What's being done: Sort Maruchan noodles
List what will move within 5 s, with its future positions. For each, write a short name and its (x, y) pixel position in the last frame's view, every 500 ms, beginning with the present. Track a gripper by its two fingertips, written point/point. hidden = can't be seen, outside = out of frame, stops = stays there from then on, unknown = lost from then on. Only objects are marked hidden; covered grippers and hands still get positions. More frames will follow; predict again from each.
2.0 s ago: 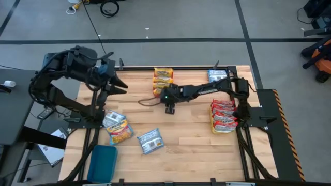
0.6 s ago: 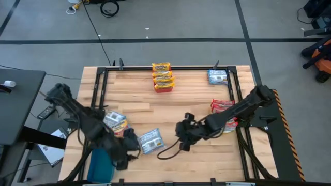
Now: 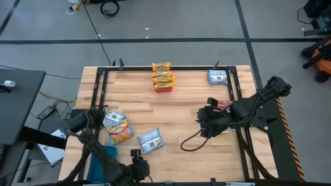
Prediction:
blue noodle packet: (151, 141) (152, 139) (150, 136) (147, 137) (140, 141) (135, 124) (145, 112) (155, 113) (158, 113) stops
robot's left gripper: (148, 161)/(148, 168) (148, 148)/(149, 154) (149, 146)/(149, 146) (145, 141)/(145, 141) (125, 146)/(125, 146) (139, 129)/(139, 129) (142, 109)/(143, 109) (155, 114)/(158, 119) (151, 113)/(147, 117) (153, 115)/(145, 117) (155, 116)/(154, 116)
robot's right gripper: (195, 121)/(197, 114) (202, 124)/(203, 117) (209, 128)/(210, 122) (209, 129)/(210, 123) (208, 130)/(210, 123) (207, 132)/(208, 126) (206, 133)/(208, 127) (207, 135)/(209, 129) (206, 135)/(209, 129) (205, 141)/(208, 136) (203, 141)/(207, 136)

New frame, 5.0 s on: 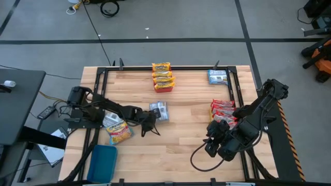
blue noodle packet: (159, 112) (134, 129) (109, 145) (91, 161) (99, 171) (102, 175) (104, 174) stops
robot's left gripper: (155, 116)/(154, 116) (151, 118)/(151, 119) (123, 140)/(123, 141) (93, 164)/(93, 164) (100, 175)/(100, 176) (107, 181)/(107, 183) (105, 162)/(106, 166) (117, 119)/(119, 123) (117, 122)/(118, 127) (120, 126)/(121, 130) (119, 124)/(119, 125)
robot's right gripper: (203, 141)/(207, 136) (202, 138)/(205, 132) (193, 127)/(195, 121) (191, 129)/(192, 122) (192, 132)/(193, 125) (193, 135)/(194, 129) (194, 136)/(194, 130) (192, 135)/(194, 129) (193, 143)/(194, 137) (191, 140)/(192, 134) (190, 138)/(191, 131)

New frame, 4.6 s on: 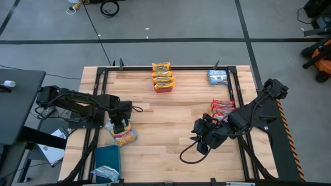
blue noodle packet: (105, 173) (105, 173) (104, 173) (105, 174) (106, 175) (107, 176) (114, 176) (117, 177) (116, 176) (115, 174) (114, 173)
blue noodle packet: (124, 134) (119, 129) (111, 133) (106, 147) (107, 159) (108, 164) (115, 164) (119, 165) (119, 160) (119, 155) (119, 152)
teal plastic bin: (108, 164) (107, 163) (107, 163) (107, 164) (107, 164) (108, 164) (115, 163) (121, 163) stops
robot's left gripper: (121, 128)/(122, 131) (118, 121)/(118, 122) (107, 129)/(107, 129) (103, 140)/(103, 140) (99, 150)/(99, 150) (105, 161)/(105, 161) (110, 164)/(110, 164) (116, 164)/(116, 164) (118, 148)/(118, 148) (120, 156)/(120, 156) (113, 152)/(113, 152)
robot's right gripper: (190, 139)/(192, 133) (190, 138)/(191, 131) (190, 136)/(191, 130) (189, 134)/(190, 128) (187, 131)/(189, 125) stops

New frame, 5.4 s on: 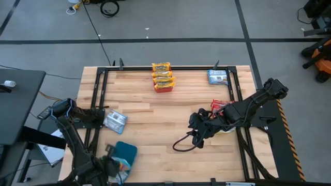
blue noodle packet: (115, 176) (123, 177) (124, 177) (122, 177) (117, 177) stops
blue noodle packet: (118, 165) (128, 167) (127, 168) (125, 168) (120, 167) (117, 166) stops
blue noodle packet: (115, 121) (115, 121) (115, 121) (115, 121) (115, 121) (115, 121) (115, 121) (116, 122) (120, 120) (127, 116) (140, 115)
teal plastic bin: (123, 161) (129, 164) (130, 164) (128, 164) (123, 164) (118, 163) stops
robot's left gripper: (111, 164)/(111, 164) (120, 175)/(119, 177) (126, 169)/(125, 174) (137, 157)/(137, 160) (123, 166)/(123, 167) (121, 143)/(121, 146) (108, 121)/(106, 128) (112, 122)/(109, 131) (114, 119)/(114, 127) (122, 122)/(122, 122) (138, 116)/(138, 117)
robot's right gripper: (187, 133)/(188, 128) (187, 135)/(189, 129) (189, 137)/(190, 131) (189, 138)/(190, 133) (189, 139)/(191, 133) (190, 140)/(191, 134) (191, 142)/(193, 136) (191, 140)/(192, 135) (188, 137)/(191, 131) (190, 139)/(191, 133) (180, 119)/(182, 111)

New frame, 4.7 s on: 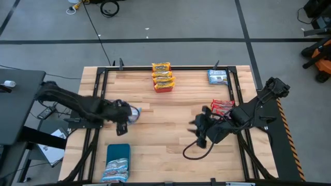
blue noodle packet: (130, 115) (148, 115) (127, 138) (120, 151) (116, 160) stops
robot's left gripper: (129, 120)/(129, 120) (141, 118)/(141, 118) (129, 133)/(129, 133) (115, 155)/(115, 155) (120, 158)/(120, 158) (115, 159)/(115, 159) (118, 155)/(118, 158) (116, 150)/(117, 154) (134, 128)/(135, 132) (139, 122)/(140, 126) (146, 108)/(148, 113)
robot's right gripper: (188, 132)/(190, 126) (169, 118)/(171, 105) (169, 121)/(170, 105) (172, 124)/(173, 108) (175, 129)/(176, 114) (176, 129)/(177, 114) (189, 109)/(196, 99) (206, 85)/(214, 77) (218, 92)/(224, 83) (212, 85)/(220, 80) (211, 84)/(212, 83)

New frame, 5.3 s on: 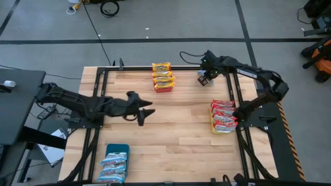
blue noodle packet: (207, 77) (196, 83) (185, 89) (183, 93) (185, 96) (180, 102) (131, 125) (116, 152) (112, 151) (108, 150) (109, 151)
robot's left gripper: (153, 103)/(156, 110) (164, 90)/(168, 99) (169, 100)/(171, 106) (185, 94)/(185, 104) (186, 103)/(184, 109) (179, 106)/(178, 111) (121, 125)/(121, 129) (105, 143)/(104, 147) (106, 148)/(104, 152) (103, 145)/(101, 150) (105, 143)/(102, 153)
robot's right gripper: (207, 76)/(207, 76) (198, 79)/(198, 79) (187, 90)/(187, 90) (183, 90)/(183, 90) (189, 89)/(189, 89) (201, 90)/(199, 87) (214, 81)/(213, 77) (205, 84)/(205, 80) (200, 87)/(200, 83) stops

